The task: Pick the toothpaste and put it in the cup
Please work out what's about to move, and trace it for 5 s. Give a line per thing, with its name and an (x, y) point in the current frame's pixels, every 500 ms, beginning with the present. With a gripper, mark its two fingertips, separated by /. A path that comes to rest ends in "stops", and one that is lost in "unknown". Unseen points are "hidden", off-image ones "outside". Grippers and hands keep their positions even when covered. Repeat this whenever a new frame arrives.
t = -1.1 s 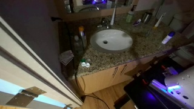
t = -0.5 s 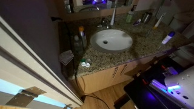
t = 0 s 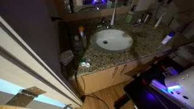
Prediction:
purple and white toothpaste tube: (137, 22) (137, 22) (137, 22) (137, 22) (137, 22) (137, 22) (137, 23) (138, 22) (143, 19) (148, 14) (152, 9)
black robot gripper: (159, 2)/(168, 4) (152, 7)/(162, 9) (145, 12)/(155, 15) (138, 16)/(149, 20) (134, 20)/(144, 23) (134, 21)/(142, 24) (135, 22)/(140, 24) (136, 23)/(139, 24) (141, 19)/(144, 20) (146, 14)/(149, 15) (152, 8)/(154, 10)

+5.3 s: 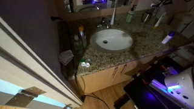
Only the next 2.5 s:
purple and white toothpaste tube: (155, 5) (153, 8) (154, 7) (153, 9) (152, 11) (148, 14)
black robot gripper: (156, 5)/(157, 7) (155, 5)/(157, 7) (156, 5)/(158, 6) (155, 5)/(156, 7) (153, 7)/(155, 8) (150, 7)/(155, 9)

